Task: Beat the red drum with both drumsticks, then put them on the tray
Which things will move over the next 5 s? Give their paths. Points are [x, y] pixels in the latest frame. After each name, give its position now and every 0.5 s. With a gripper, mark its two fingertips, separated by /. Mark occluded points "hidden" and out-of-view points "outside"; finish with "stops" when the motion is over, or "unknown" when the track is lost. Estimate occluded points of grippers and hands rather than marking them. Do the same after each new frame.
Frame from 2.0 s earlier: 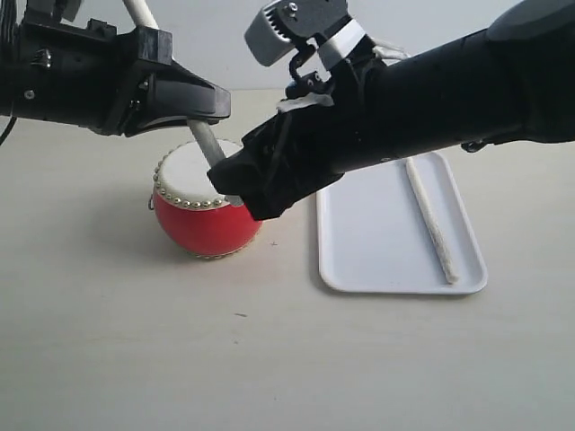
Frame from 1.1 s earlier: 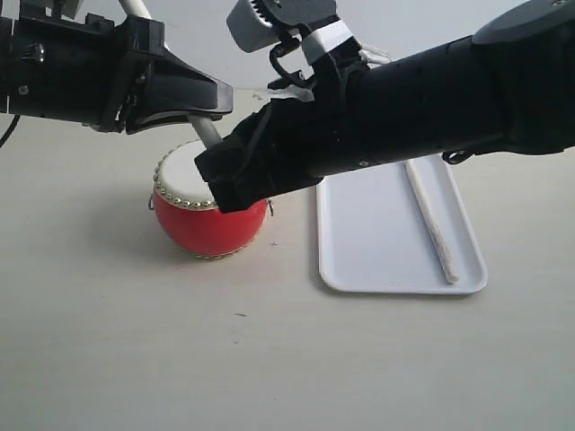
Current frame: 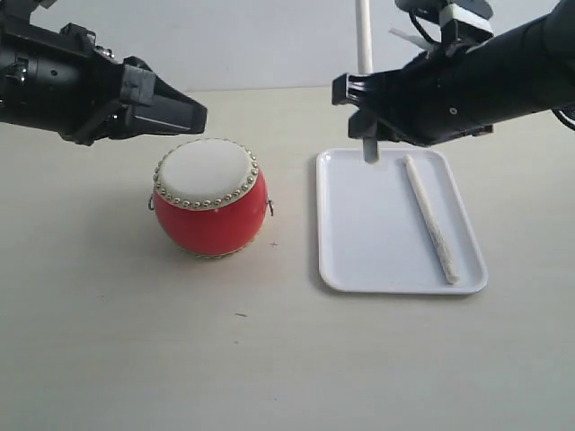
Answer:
white wooden drumstick: [366, 73] [372, 151] [364, 193] [364, 201] [361, 201] [360, 206] [363, 207] [364, 211] [366, 216] stops
robot's left gripper: [186, 123]/[210, 122] [159, 125]/[160, 125] [137, 134]/[138, 134] [137, 134]/[137, 134] [137, 134]/[137, 134] [137, 134]/[137, 135] [138, 139]/[138, 139] [138, 141]/[138, 141] [87, 131]/[88, 132] outside outside
robot's right gripper: [349, 134]/[363, 137] [367, 203]/[381, 204] [361, 243]/[375, 245] [362, 251]/[376, 252] [360, 244]/[374, 246] [360, 247]/[373, 248] [364, 248]/[378, 249] [355, 246]/[388, 248] [381, 213]/[386, 212] [383, 147]/[383, 147] [453, 80]/[453, 80]

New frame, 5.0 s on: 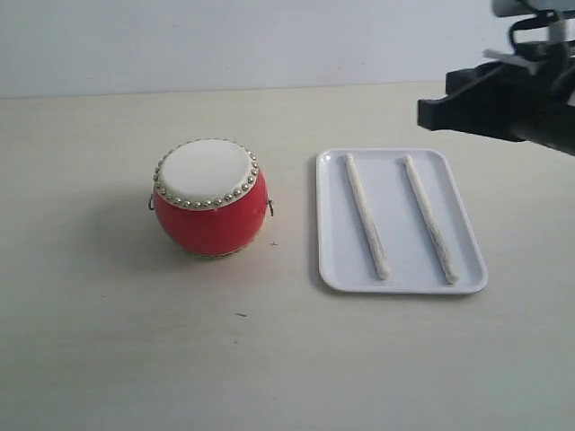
robot's right gripper: [453, 80]/[453, 80] outside outside outside outside outside outside outside outside outside outside

